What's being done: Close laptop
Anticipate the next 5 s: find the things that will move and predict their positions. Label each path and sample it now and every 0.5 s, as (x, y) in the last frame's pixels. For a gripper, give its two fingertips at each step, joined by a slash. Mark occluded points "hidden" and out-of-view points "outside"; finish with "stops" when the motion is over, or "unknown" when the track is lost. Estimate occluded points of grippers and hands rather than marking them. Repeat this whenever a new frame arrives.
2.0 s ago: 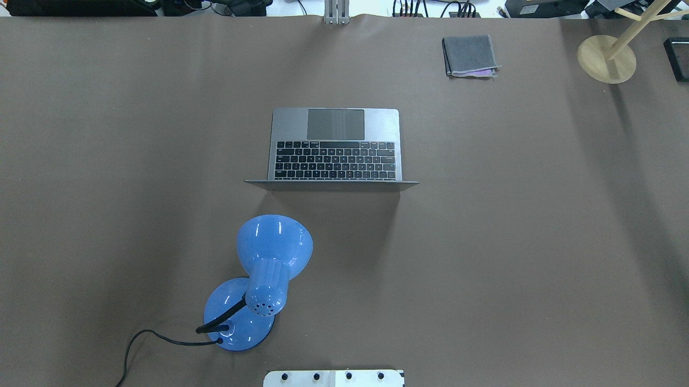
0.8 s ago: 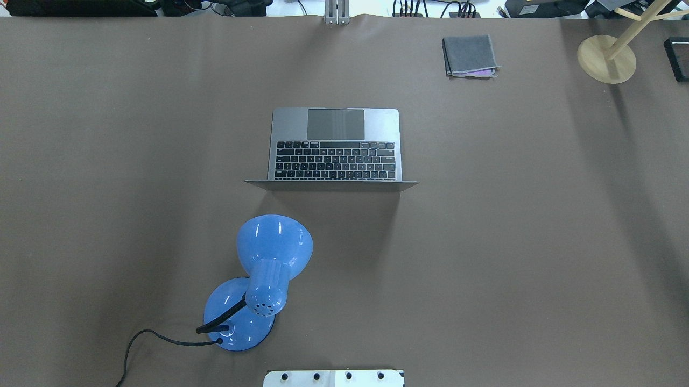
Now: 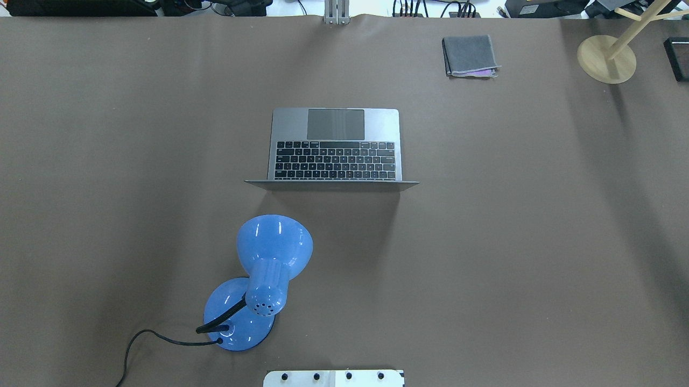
robot's left gripper: outside outside outside outside (133, 166)/(133, 166) (209, 199)/(209, 199) (240, 212)/(240, 212) (254, 205)/(254, 205) (261, 195)/(261, 195) (264, 188)/(264, 188) (265, 186)/(265, 186)
robot's right gripper: outside outside (677, 154)/outside (608, 167)/(610, 167) (506, 200)/(506, 200) (437, 228)/(437, 228) (413, 211)/(413, 211) (401, 185)/(401, 185) (398, 174)/(398, 174) (397, 172)/(397, 172) (396, 179)/(396, 179)

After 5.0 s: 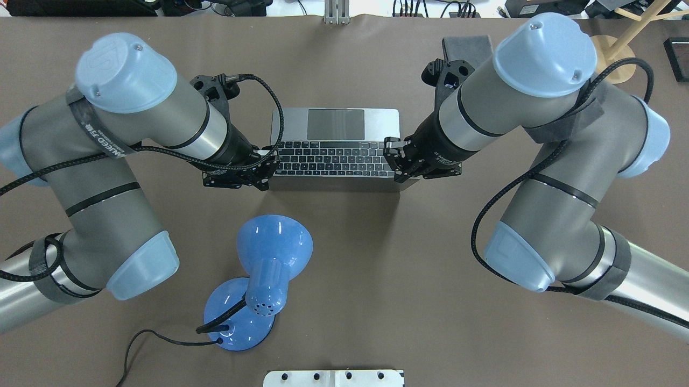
robot's left gripper: (265, 186)/(265, 186) (266, 185)/(266, 185) (266, 181)/(266, 181) (270, 155)/(270, 155) (286, 120)/(286, 120) (287, 101)/(287, 101) (287, 110)/(287, 110) (288, 117)/(288, 117) (286, 104)/(286, 104) (198, 90)/(198, 90) (44, 93)/(44, 93)
robot's right gripper: (397, 176)/(397, 176) (394, 193)/(394, 193) (395, 173)/(395, 173) (388, 147)/(388, 147) (383, 121)/(383, 121) (374, 102)/(374, 102) (374, 103)/(374, 103) (373, 111)/(373, 111) (377, 103)/(377, 103) (470, 90)/(470, 90) (595, 118)/(595, 118)

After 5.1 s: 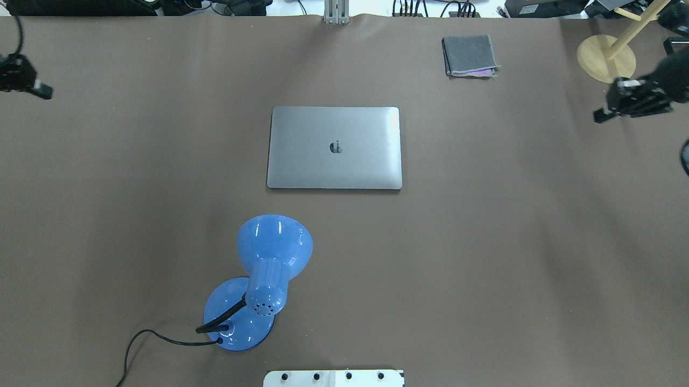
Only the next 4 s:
robot's left gripper: (17, 99)/(17, 99) outside outside outside outside outside outside outside outside
robot's right gripper: (621, 128)/(621, 128) outside outside outside outside outside outside outside outside

